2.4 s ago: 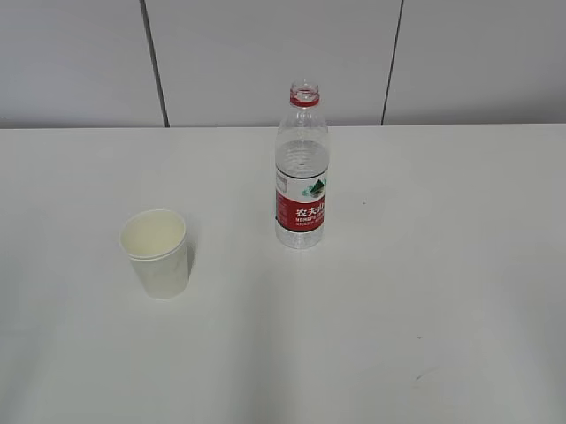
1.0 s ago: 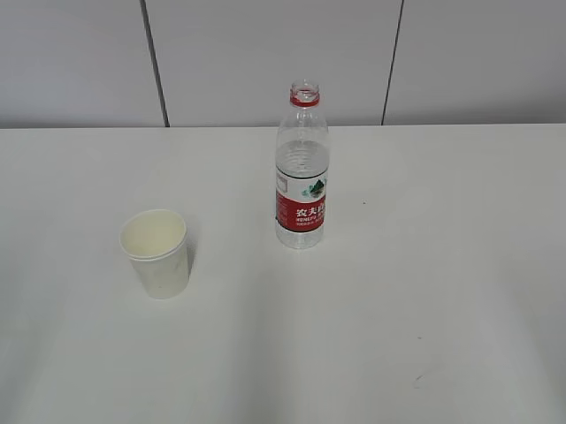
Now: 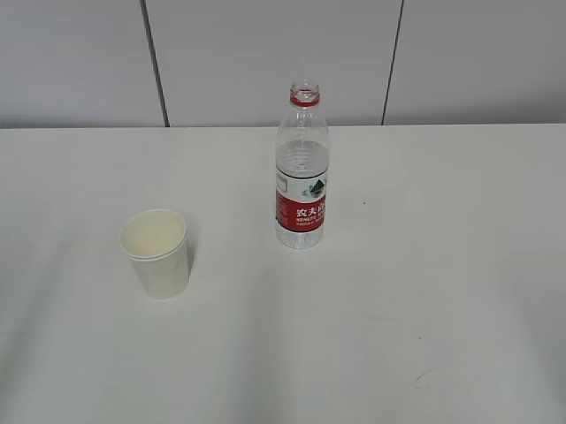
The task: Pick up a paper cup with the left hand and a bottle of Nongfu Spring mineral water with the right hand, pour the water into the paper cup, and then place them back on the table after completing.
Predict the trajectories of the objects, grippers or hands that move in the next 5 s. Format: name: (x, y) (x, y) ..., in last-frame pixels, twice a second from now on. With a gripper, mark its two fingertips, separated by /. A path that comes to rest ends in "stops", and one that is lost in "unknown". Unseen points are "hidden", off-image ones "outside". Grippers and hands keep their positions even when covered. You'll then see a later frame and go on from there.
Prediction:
robot's left gripper: outside outside outside outside outside/(29, 205) (61, 243)/(106, 263) (109, 257)/(147, 277) (142, 254)/(176, 273) (151, 251)/(185, 268) stops
robot's right gripper: outside outside outside (562, 200)/outside (499, 182)/(555, 153) (434, 212)/(479, 183) (421, 222)/(462, 193) (419, 221)/(460, 191) (404, 221)/(443, 190) (368, 219)/(400, 190) (316, 219)/(345, 195)

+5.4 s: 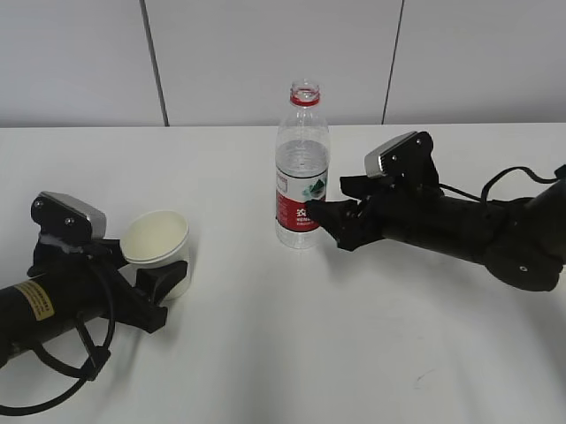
white paper cup: (158, 254) (158, 254) (158, 254) (162, 258) (175, 251) (194, 245) (204, 248) (205, 250) (206, 249) (209, 254) (209, 254)
clear water bottle with red label: (302, 170) (295, 168) (292, 167) (290, 167) (286, 168) (275, 165) (262, 159) (262, 154) (263, 146) (263, 142) (262, 141)
robot's left gripper: (155, 253)/(182, 266) (155, 253)/(182, 266) (155, 253)/(182, 267) (157, 255)/(184, 269) (173, 240)/(197, 256) (195, 236)/(217, 253) (201, 245)/(221, 263) (203, 244)/(223, 263) (205, 243)/(225, 262) (208, 247)/(227, 268) (207, 246)/(226, 267)
robot's right gripper: (309, 212)/(337, 190) (285, 212)/(311, 189) (278, 208)/(301, 187) (280, 207)/(298, 189) (286, 208)/(301, 184) (281, 194)/(292, 166) (272, 187)/(278, 156) (279, 174)/(282, 141) (282, 158)/(283, 126) (281, 144)/(280, 112) (281, 142)/(277, 110)

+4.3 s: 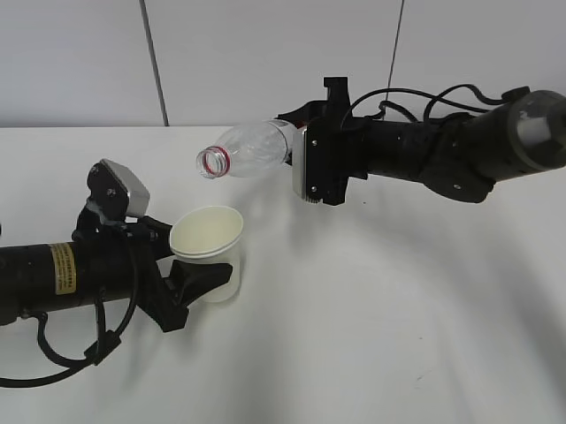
white paper cup: (209, 254) (209, 254) (209, 255) (210, 258) (211, 261) (211, 263) (211, 263) (210, 258) (207, 247) (196, 231) (185, 218)
clear water bottle with red label: (264, 144) (262, 140) (262, 143) (262, 142) (262, 141) (263, 140) (262, 138) (261, 136) (263, 128) (278, 112) (314, 123)
robot's left gripper: (208, 247)/(227, 267) (207, 247)/(226, 267) (207, 249)/(226, 269) (210, 254)/(228, 276) (210, 255)/(227, 277) (210, 255)/(227, 277) (209, 255)/(227, 278) (209, 254)/(227, 276) (206, 240)/(225, 261) (195, 225)/(217, 244) (184, 216)/(208, 232)
robot's right gripper: (284, 152)/(284, 120) (280, 142)/(278, 110) (281, 141)/(277, 110) (283, 138)/(278, 107) (285, 136)/(278, 105) (284, 134)/(278, 104) (284, 132)/(278, 102) (284, 130)/(278, 100) (281, 136)/(282, 103) (279, 142)/(296, 117) (301, 158)/(325, 145)

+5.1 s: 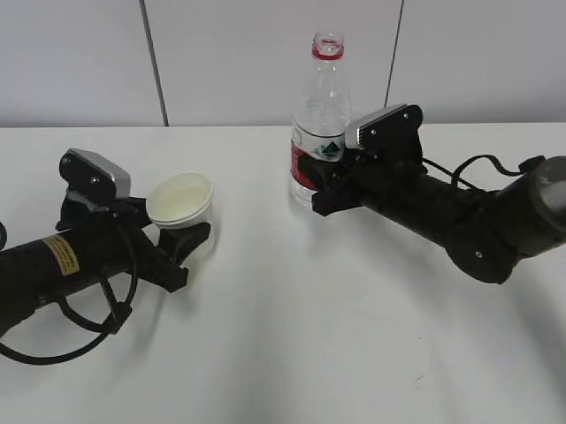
clear water bottle with red label: (320, 126) (317, 138) (315, 153) (312, 166) stops
robot's left gripper: (180, 212)/(205, 227) (176, 220)/(201, 233) (180, 217)/(205, 230) (180, 218)/(205, 230) (176, 220)/(207, 236) (151, 229)/(186, 246) (110, 216)/(149, 229) (47, 201)/(89, 209) (28, 189)/(72, 196) (1, 191)/(49, 196) outside/(14, 204)
robot's right gripper: (303, 164)/(327, 151) (302, 179)/(325, 165) (299, 188)/(322, 173) (298, 205)/(320, 191) (290, 207)/(324, 186) (316, 226)/(354, 205) (357, 197)/(400, 179) (450, 183)/(495, 179) (467, 176)/(511, 172) (510, 182)/(558, 173) (538, 186)/outside

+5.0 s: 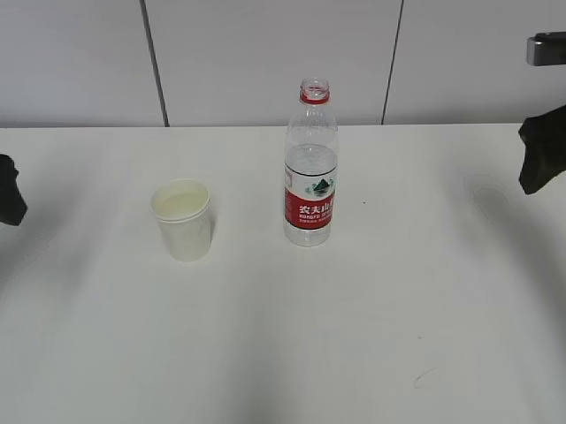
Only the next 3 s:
robot's left gripper: outside/(14, 204) outside outside outside stops
robot's right gripper: (538, 186)/outside outside outside outside stops

